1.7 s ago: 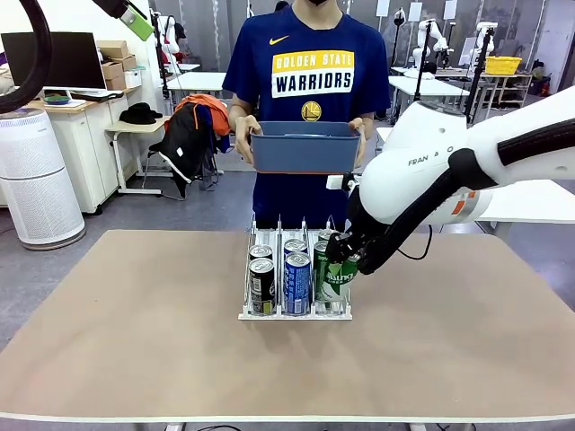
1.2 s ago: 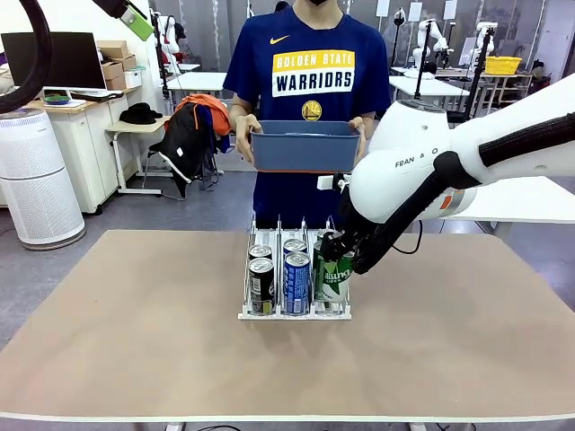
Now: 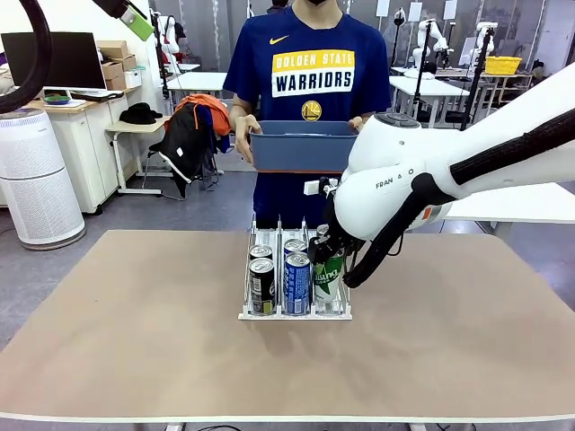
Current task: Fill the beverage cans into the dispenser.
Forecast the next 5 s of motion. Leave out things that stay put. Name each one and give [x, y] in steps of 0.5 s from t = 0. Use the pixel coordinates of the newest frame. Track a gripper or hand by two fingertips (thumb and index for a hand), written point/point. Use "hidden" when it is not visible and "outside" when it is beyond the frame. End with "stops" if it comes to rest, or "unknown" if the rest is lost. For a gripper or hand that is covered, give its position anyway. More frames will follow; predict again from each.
hand on the left: [260, 131]/[252, 162] [261, 131]/[252, 162] [261, 132]/[252, 162] [260, 131]/[251, 161] [258, 129]/[250, 160] [259, 130]/[250, 161] [259, 129]/[250, 161] [257, 127]/[248, 158] [264, 88]/[251, 90] [272, 106]/[271, 107] [279, 125]/[291, 124]
robot's right gripper: [338, 262]/[318, 267] [339, 270]/[319, 276] [346, 266]/[316, 275] [348, 249]/[315, 258] [348, 247]/[314, 255] [348, 245]/[314, 254] [363, 190]/[334, 196] [401, 123]/[378, 123] [403, 102]/[381, 102] [408, 94]/[386, 93] [440, 49]/[417, 46]

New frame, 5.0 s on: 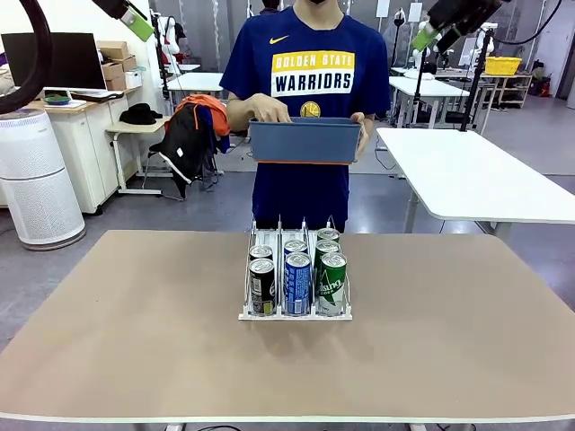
blue Pocari Sweat can: hidden hidden hidden [295, 131] [295, 126] [288, 108] [265, 76] [216, 72] [189, 96] [190, 102] [198, 102]
hand on the left: [279, 125]/[291, 124] [278, 126]/[291, 125] [276, 127]/[290, 126] [274, 128]/[289, 125] [273, 128]/[284, 119] [268, 115]/[279, 110] [249, 90]/[263, 99] [214, 87]/[222, 96] [206, 95]/[183, 114] [207, 100]/[183, 119] [216, 99]/[190, 119]
hand on the right: [352, 119]/[359, 152] [352, 120]/[358, 153] [351, 121]/[357, 155] [350, 122]/[357, 156] [350, 121]/[358, 155] [351, 121]/[359, 153] [352, 118]/[362, 150] [353, 112]/[365, 144] [352, 113]/[364, 140] [348, 121]/[358, 147] [351, 123]/[362, 151]
robot's right gripper: [440, 49]/[417, 46] [453, 25]/[432, 20] [453, 23]/[431, 18] [452, 26]/[432, 20] [459, 12]/[444, 3] stops

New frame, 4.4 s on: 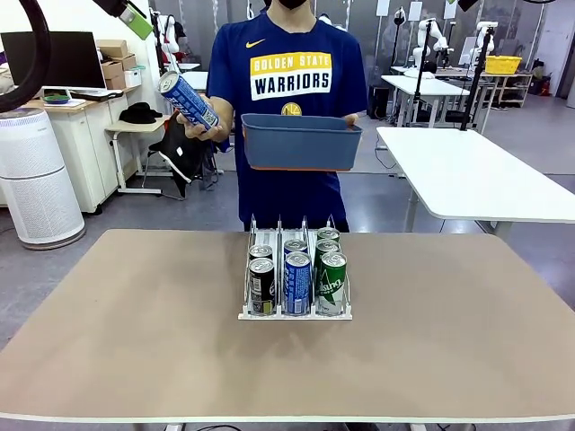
blue Pocari Sweat can: [189, 101] [196, 102] [200, 104] [199, 105] [195, 106] [193, 106] [192, 103] [191, 100] [190, 100] stops
blue-gray plastic bin: [301, 142] [304, 146] [307, 150] [308, 151] [305, 152] stops
hand on the left: [206, 100]/[181, 119] [214, 99]/[189, 119] [220, 100]/[193, 119] [221, 100]/[193, 121] [216, 100]/[190, 122] [212, 98]/[187, 121] [211, 95]/[186, 118] [210, 93]/[185, 115] [208, 92]/[184, 116] [205, 93]/[182, 117] [203, 95]/[183, 120]
hand on the right: [347, 121]/[358, 146] [351, 123]/[361, 150] [355, 128]/[365, 155] [356, 128]/[366, 157] [355, 130]/[364, 160] stops
robot's left gripper: [149, 34]/[145, 23] [149, 34]/[145, 23] [149, 35]/[145, 23] [153, 61]/[145, 48] [169, 79]/[155, 64] [181, 87]/[167, 72] [186, 91]/[170, 77] [187, 96]/[171, 82] [189, 102]/[172, 89] [190, 103]/[177, 93] [188, 103]/[177, 94]

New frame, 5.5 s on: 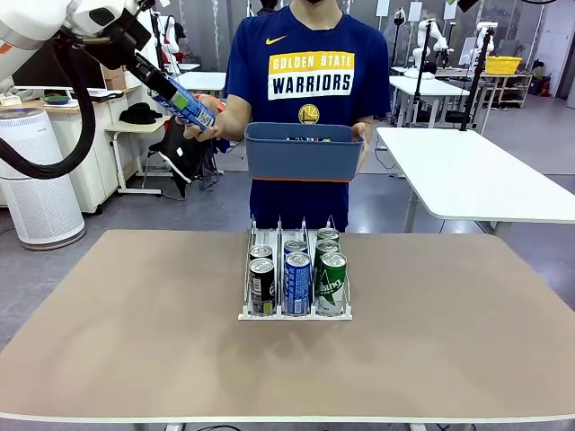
blue Pocari Sweat can: [183, 104] [184, 105] [184, 106] [184, 106] [184, 106] [185, 116] [184, 154] [180, 165] [176, 175] [231, 205] [272, 237]
hand on the left: [200, 98]/[186, 133] [204, 95]/[176, 134] [207, 91]/[167, 135] [202, 95]/[163, 141] [218, 121]/[219, 171] [259, 119]/[251, 153] [263, 119]/[256, 153] [262, 120]/[255, 153] [262, 121]/[254, 154] [261, 121]/[254, 154] outside
robot's left gripper: [184, 105]/[174, 95] [185, 105]/[175, 95] [185, 106]/[175, 96] [185, 106]/[175, 96] [185, 106]/[175, 96] [187, 113]/[178, 104] [189, 149]/[176, 139] [172, 177]/[160, 165] [176, 175]/[163, 163] [238, 199]/[216, 189] [287, 235]/[262, 224]

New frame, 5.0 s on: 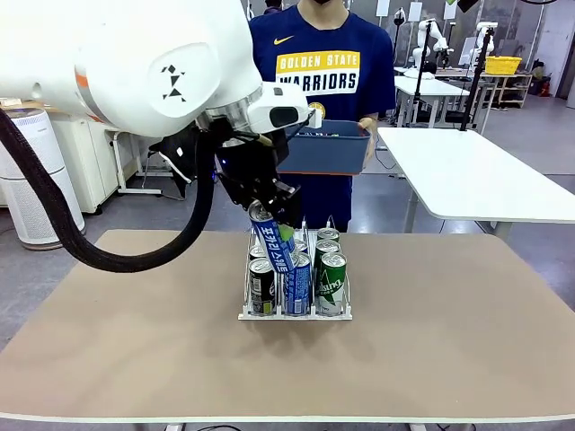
blue Pocari Sweat can: [272, 237] [263, 233] [276, 247] [289, 261] [302, 275] [302, 274] [300, 275] [291, 277] [290, 271] [291, 272] [292, 279]
blue Pocari Sweat can: [297, 284] [297, 284] [297, 283] [297, 283] [296, 283] [294, 281] [293, 278] [294, 270] stops
robot's left gripper: [287, 235]/[262, 224] [278, 232]/[254, 220] [299, 261]/[275, 249] [315, 272]/[292, 262] [317, 275]/[293, 265] [316, 276]/[293, 268] [316, 273]/[292, 266] [304, 275]/[280, 269] [302, 267]/[278, 261] [303, 268]/[281, 262] [305, 276]/[283, 270]

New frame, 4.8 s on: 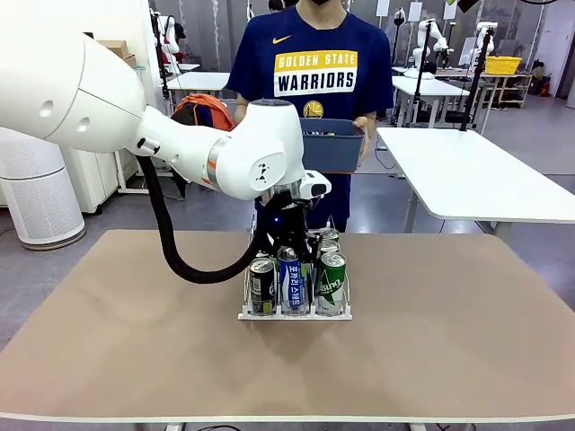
robot's left gripper: [304, 274]/[281, 268] [307, 280]/[284, 274] [308, 280]/[283, 273] [317, 270]/[282, 261] [319, 265]/[282, 256] [319, 266]/[282, 257] [319, 256]/[282, 247] [285, 206]/[254, 196] [226, 134]/[201, 120] [197, 82]/[170, 69] [178, 63]/[149, 51]

